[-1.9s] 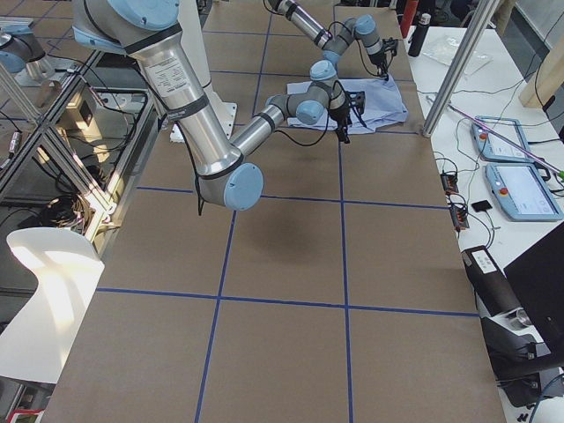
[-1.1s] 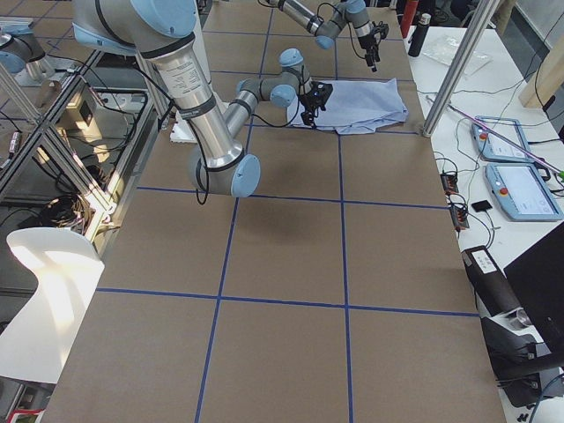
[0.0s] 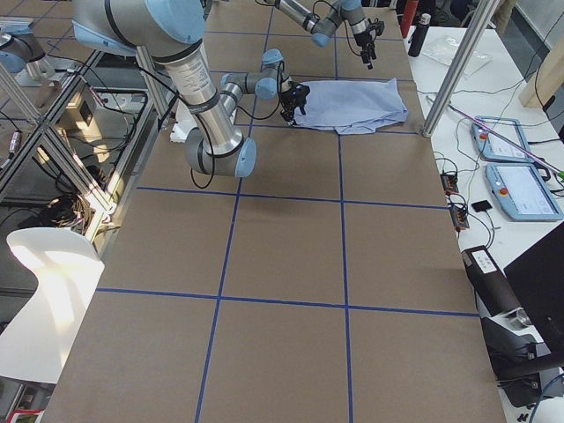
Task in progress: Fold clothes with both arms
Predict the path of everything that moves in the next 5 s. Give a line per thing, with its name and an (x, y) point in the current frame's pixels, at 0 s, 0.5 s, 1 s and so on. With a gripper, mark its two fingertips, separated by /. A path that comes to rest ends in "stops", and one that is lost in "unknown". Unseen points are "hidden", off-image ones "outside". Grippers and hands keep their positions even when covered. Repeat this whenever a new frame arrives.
robot's left gripper: (374, 61)/(370, 70) (374, 61)/(370, 70) (374, 61)/(370, 70) (374, 61)/(370, 70) (374, 61)/(370, 70) (373, 60)/(369, 69) (348, 64)/(345, 68) (296, 75)/(295, 76) (272, 90)/(275, 92) (270, 98)/(273, 101) (270, 101)/(273, 104)
robot's right gripper: (304, 115)/(296, 125) (302, 119)/(294, 128) (301, 120)/(293, 128) (299, 120)/(293, 128) (297, 122)/(293, 126) (298, 120)/(298, 120) (295, 123)/(294, 123) stops

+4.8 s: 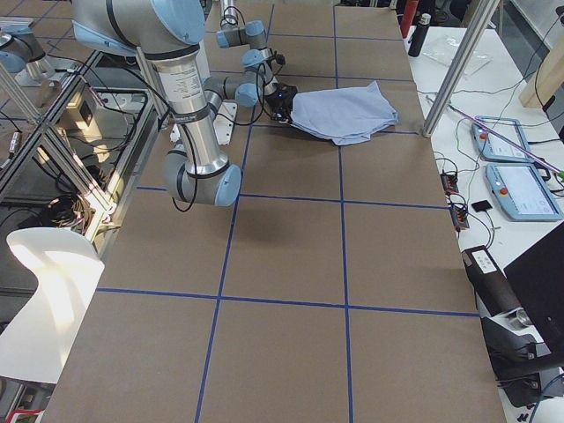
light blue shirt: (339, 112) (339, 112) (339, 112) (336, 112) (316, 113) (304, 114) (302, 117) (307, 117) (312, 117) stops
robot's left gripper: (269, 100)/(273, 103) (271, 103)/(274, 106) (273, 104)/(275, 105) (274, 102)/(274, 102) (267, 81)/(267, 81) (257, 55)/(257, 55) (288, 71)/(289, 71) (313, 75)/(313, 75) (326, 85)/(326, 85) (329, 91)/(329, 91) (330, 91)/(330, 92)
robot's right gripper: (291, 123)/(291, 124) (291, 123)/(291, 123) (291, 123)/(291, 123) (291, 123)/(290, 123) (274, 110)/(274, 110) (265, 99)/(265, 99) (290, 102)/(290, 102) (323, 106)/(323, 106) (343, 113)/(342, 114) (344, 122)/(344, 122) (344, 121)/(343, 124)

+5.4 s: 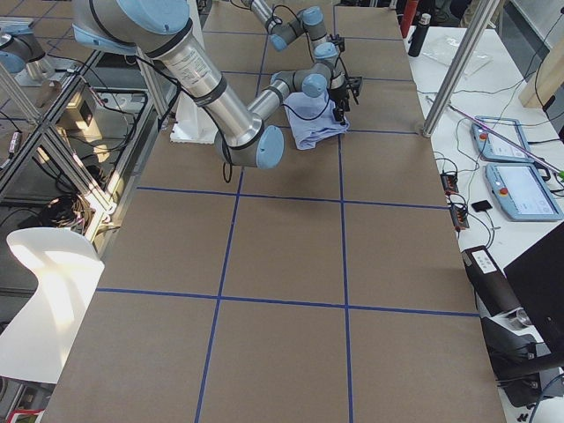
robot's left gripper: (332, 79)/(332, 87) (335, 50)/(330, 60) (338, 28)/(331, 38) outside/(326, 6) outside outside stops
robot's right gripper: (347, 113)/(344, 125) (349, 145)/(351, 162) (333, 219)/(343, 243) (294, 266)/(297, 297) (288, 273)/(289, 304) stops

